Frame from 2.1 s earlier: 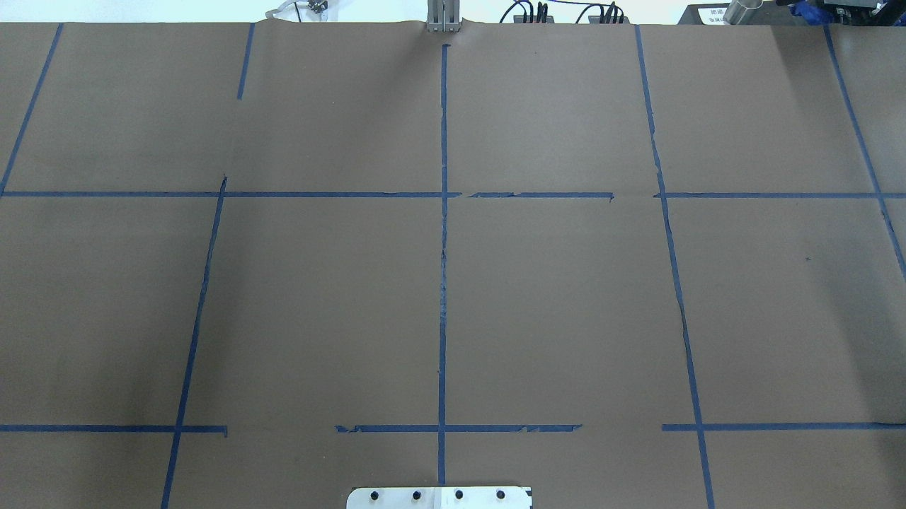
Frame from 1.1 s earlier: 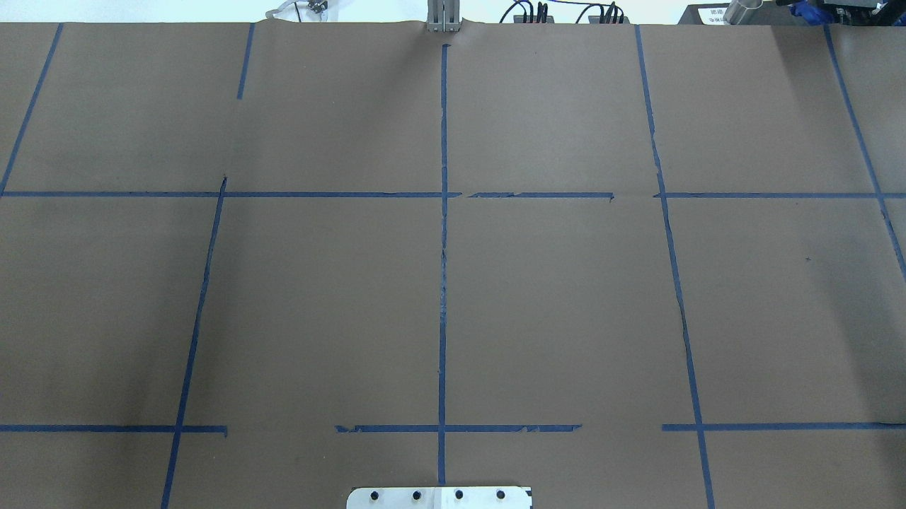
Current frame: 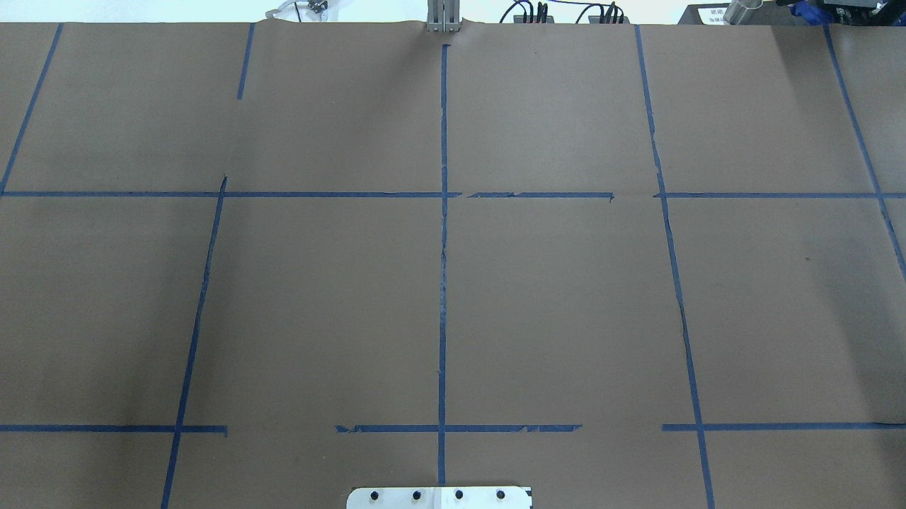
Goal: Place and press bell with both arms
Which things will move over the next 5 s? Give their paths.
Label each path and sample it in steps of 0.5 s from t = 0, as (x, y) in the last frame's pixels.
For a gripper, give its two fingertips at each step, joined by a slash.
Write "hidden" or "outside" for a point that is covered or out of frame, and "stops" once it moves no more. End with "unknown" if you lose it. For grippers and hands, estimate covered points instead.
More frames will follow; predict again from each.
light blue bell: hidden hidden hidden hidden hidden hidden hidden hidden hidden (36, 367) (217, 322)
robot's left gripper: outside outside outside outside outside outside outside outside outside (20, 366)/(50, 371) (209, 321)/(246, 317)

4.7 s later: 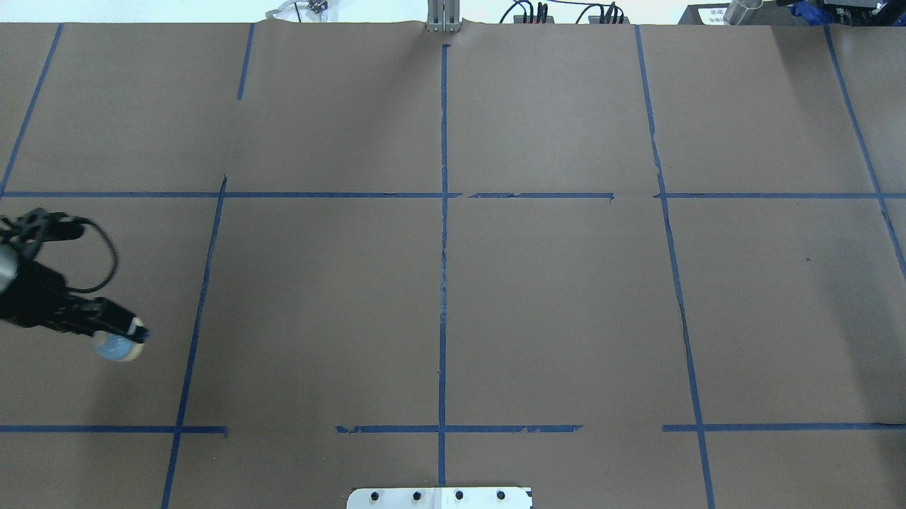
light blue bell: (119, 339) (295, 303) (404, 256) (439, 248) (444, 241) stops
robot's left gripper: (106, 337)/(138, 338) (284, 304)/(323, 299) (385, 259)/(422, 253) (423, 252)/(458, 244) (426, 245)/(460, 238) (420, 221)/(466, 212) (407, 182)/(460, 169) (311, 176)/(365, 161) (181, 182)/(237, 173) (142, 191)/(198, 183) (132, 195)/(189, 188)
robot's right gripper: outside outside outside outside outside outside outside (805, 170)/(852, 175) (588, 166)/(644, 174) (468, 210)/(500, 217) (448, 229)/(448, 229)

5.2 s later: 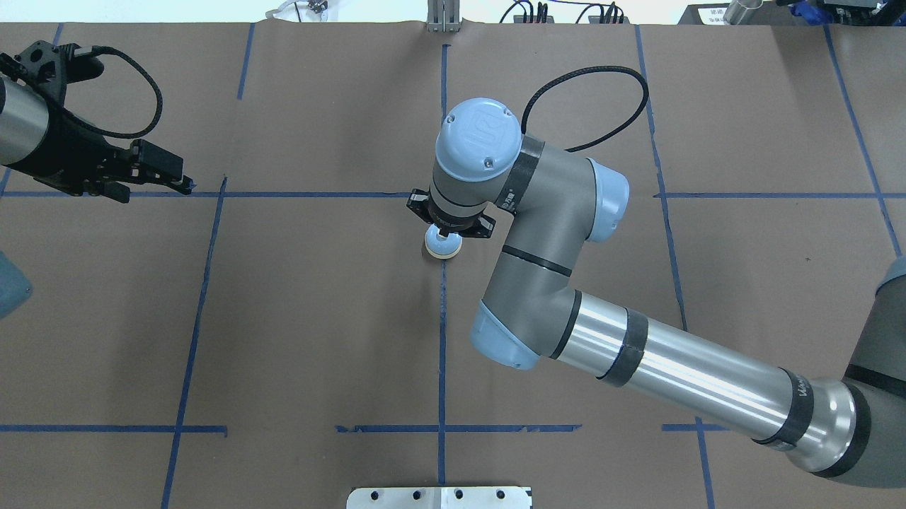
robot's left gripper: (131, 196)/(188, 188) (127, 198)/(184, 190) (127, 198)/(184, 190) (120, 202)/(178, 196) (59, 205)/(117, 209) outside outside outside outside outside outside
robot's right gripper: (445, 230)/(445, 230) (442, 231)/(442, 231) (439, 223)/(439, 223) (489, 193)/(489, 193) (645, 189)/(671, 196) (839, 202)/(892, 202) outside outside stops

